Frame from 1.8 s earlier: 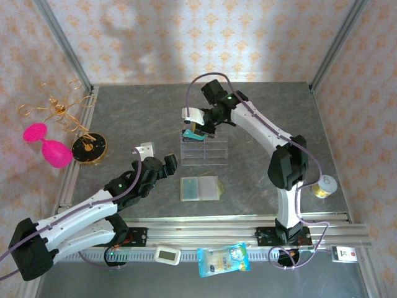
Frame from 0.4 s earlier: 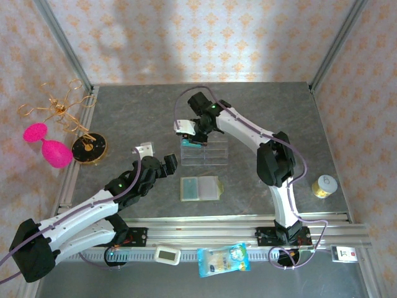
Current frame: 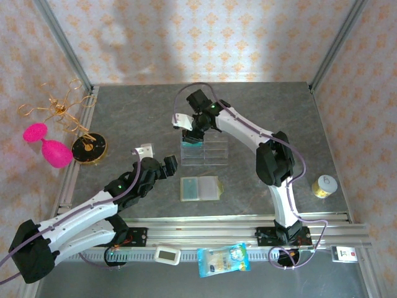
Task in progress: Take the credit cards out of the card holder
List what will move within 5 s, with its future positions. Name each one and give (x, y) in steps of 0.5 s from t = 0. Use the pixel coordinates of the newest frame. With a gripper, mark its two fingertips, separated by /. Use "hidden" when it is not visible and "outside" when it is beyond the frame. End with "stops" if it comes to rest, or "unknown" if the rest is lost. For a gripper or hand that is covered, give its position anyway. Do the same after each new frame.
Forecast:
pale green card holder: (201, 189) (201, 189) (201, 189) (201, 189) (201, 189) (201, 189) (200, 189) (198, 189) (193, 189) stops
robot's left gripper: (150, 160)/(171, 157) (150, 162)/(170, 158) (149, 164)/(168, 160) (149, 164)/(168, 160) (150, 164)/(169, 160) (154, 169)/(172, 165) (154, 172)/(172, 169) (167, 178)/(173, 176) (179, 183)/(183, 183) (199, 189)/(203, 189) (186, 176)/(186, 176)
robot's right gripper: (187, 140)/(188, 132) (181, 131)/(183, 129) (189, 161)/(189, 161) (190, 141)/(190, 141) (188, 140)/(192, 139) (190, 181)/(198, 176) (187, 192)/(195, 186) (189, 187)/(189, 187) (186, 186)/(193, 183) (203, 174)/(211, 173) (197, 183)/(200, 181)

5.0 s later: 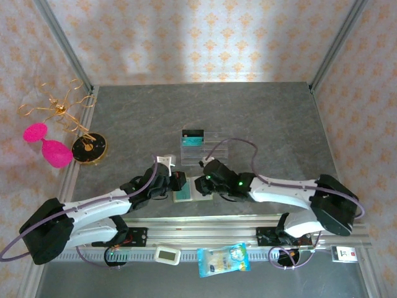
robot's left gripper: (186, 176)/(186, 176) (181, 184)/(181, 184) (177, 185)/(177, 185) (178, 184)/(178, 184) (178, 184)/(178, 184) (178, 184)/(178, 184) (179, 184)/(179, 184) (179, 184)/(179, 184) (175, 185)/(178, 185) (180, 186)/(186, 186) (179, 185)/(188, 187)
robot's right gripper: (197, 182)/(200, 181) (198, 193)/(199, 193) (184, 187)/(188, 186) (186, 186)/(190, 185) (186, 185)/(191, 184) (190, 183)/(193, 182) (190, 183)/(191, 183) (191, 183)/(191, 183) (196, 181)/(197, 180) (200, 180)/(202, 180) (198, 180)/(201, 179)

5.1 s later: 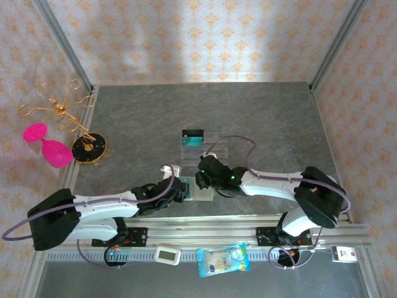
teal credit card: (185, 188) (185, 188) (186, 188) (187, 188) (187, 188) (187, 188) (187, 188) (188, 188) (193, 185) (194, 185) (196, 184)
pale green card holder: (196, 189) (196, 189) (196, 189) (197, 189) (197, 189) (197, 189) (197, 189) (198, 189) (201, 189) stops
robot's left gripper: (178, 184)/(187, 185) (177, 187)/(185, 189) (180, 187)/(183, 187) (180, 187)/(183, 187) (179, 187)/(183, 188) (179, 187)/(183, 188) (179, 188)/(183, 188) (176, 189)/(185, 190) (172, 190)/(182, 191) (176, 174)/(182, 175) (182, 177)/(188, 178)
robot's right gripper: (198, 178)/(202, 177) (203, 178)/(207, 177) (191, 185)/(195, 185) (192, 187)/(195, 187) (190, 187)/(194, 187) (187, 181)/(192, 181) (186, 183)/(191, 184) (185, 183)/(192, 184) (194, 180)/(201, 181) (203, 183)/(206, 184) (208, 180)/(210, 180)

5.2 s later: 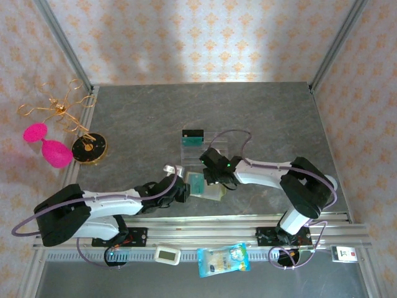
robot's left gripper: (183, 185)/(188, 186) (188, 180)/(190, 181) (189, 180)/(189, 180) (190, 180)/(190, 180) (188, 185)/(188, 185) (182, 186)/(183, 187) (184, 187)/(187, 187) (188, 186)/(188, 186) stops
robot's right gripper: (210, 176)/(212, 175) (198, 175)/(202, 174) (201, 183)/(205, 183) (202, 183)/(202, 183) (208, 184)/(208, 184) (211, 185)/(211, 185) (197, 188)/(201, 187) (199, 188)/(201, 188) (202, 188)/(204, 188) (201, 188)/(202, 188) (206, 187)/(206, 187)

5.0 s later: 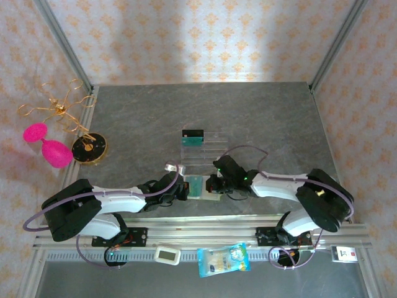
robot's left gripper: (188, 186)/(188, 186) (187, 181)/(192, 182) (186, 183)/(193, 184) (188, 183)/(192, 183) (187, 183)/(192, 184) (183, 185)/(190, 186) (184, 185)/(190, 186) (185, 185)/(191, 187) (185, 185)/(191, 187) (184, 186)/(193, 188) (177, 186)/(189, 188)
robot's right gripper: (207, 187)/(207, 187) (205, 184)/(209, 184) (203, 180)/(208, 181) (198, 182)/(201, 182) (196, 184)/(201, 185) (194, 186)/(199, 187) (194, 186)/(200, 187) (192, 172)/(198, 175) (191, 179)/(197, 182) (190, 182)/(197, 185) (193, 182)/(201, 184)

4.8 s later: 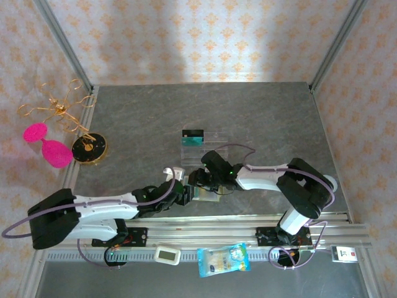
teal credit card: (193, 187) (200, 188) (203, 188) (203, 188) (204, 187) (205, 185) stops
robot's left gripper: (181, 186)/(192, 188) (176, 187)/(187, 188) (187, 182)/(192, 183) (195, 186)/(196, 186) (196, 186)/(196, 186) (198, 185)/(198, 185) (194, 182)/(201, 184) (185, 174)/(196, 176) (199, 182)/(200, 182) (200, 185)/(200, 185) (199, 185)/(203, 186)
robot's right gripper: (190, 182)/(198, 185) (198, 181)/(207, 183) (204, 173)/(210, 173) (205, 177)/(210, 176) (205, 183)/(211, 182) (205, 184)/(209, 184) (210, 177)/(210, 177) (213, 175)/(213, 175) (214, 180)/(214, 180) stops

